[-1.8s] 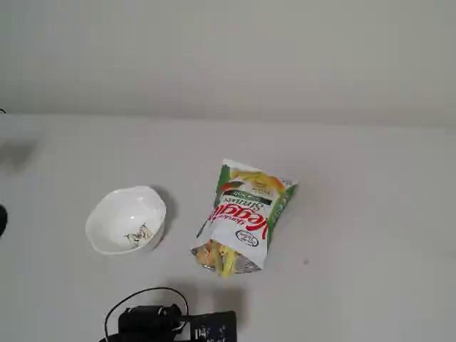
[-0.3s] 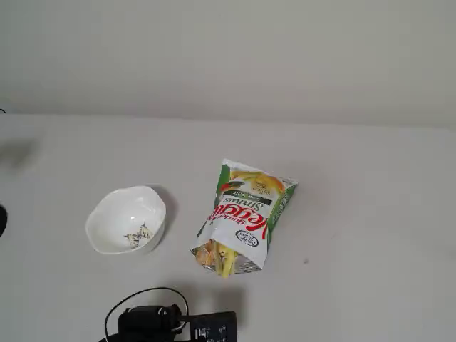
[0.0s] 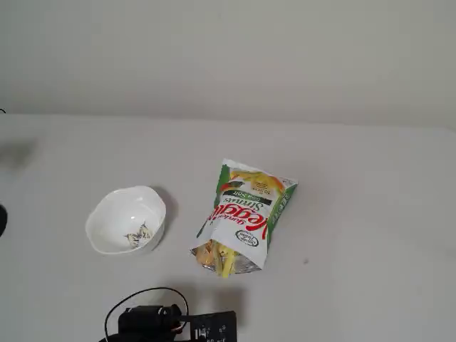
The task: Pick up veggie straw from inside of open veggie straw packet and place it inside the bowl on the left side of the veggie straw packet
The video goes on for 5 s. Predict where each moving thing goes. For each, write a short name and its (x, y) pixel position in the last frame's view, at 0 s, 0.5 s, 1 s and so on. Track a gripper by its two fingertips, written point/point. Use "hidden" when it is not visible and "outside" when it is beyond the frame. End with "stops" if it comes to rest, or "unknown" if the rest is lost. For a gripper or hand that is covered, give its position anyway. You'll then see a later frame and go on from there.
yellow veggie straw: (229, 264) (229, 264) (229, 264) (229, 264) (229, 264) (229, 264) (230, 263) (234, 262) (239, 261) (198, 259) (159, 242)
black robot gripper: (173, 306)/(177, 309) (173, 304)/(177, 306) (193, 285)/(199, 288) (212, 279)/(221, 284) (220, 271)/(234, 277) (222, 268)/(238, 274) (222, 266)/(239, 273) (227, 267)/(239, 273) (232, 268)/(238, 273) (189, 270)/(197, 276) (150, 253)/(158, 259)

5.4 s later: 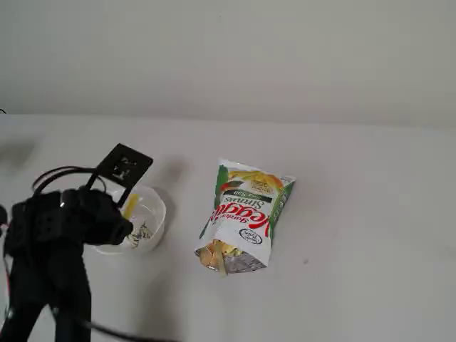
yellow veggie straw: (130, 208) (133, 222) (136, 232) stops
black robot gripper: (123, 217)/(130, 224) (120, 217)/(131, 225) (120, 224)/(133, 232) (142, 257)/(151, 263) (175, 289)/(181, 294) (176, 312)/(181, 314) (165, 313)/(170, 315) stops

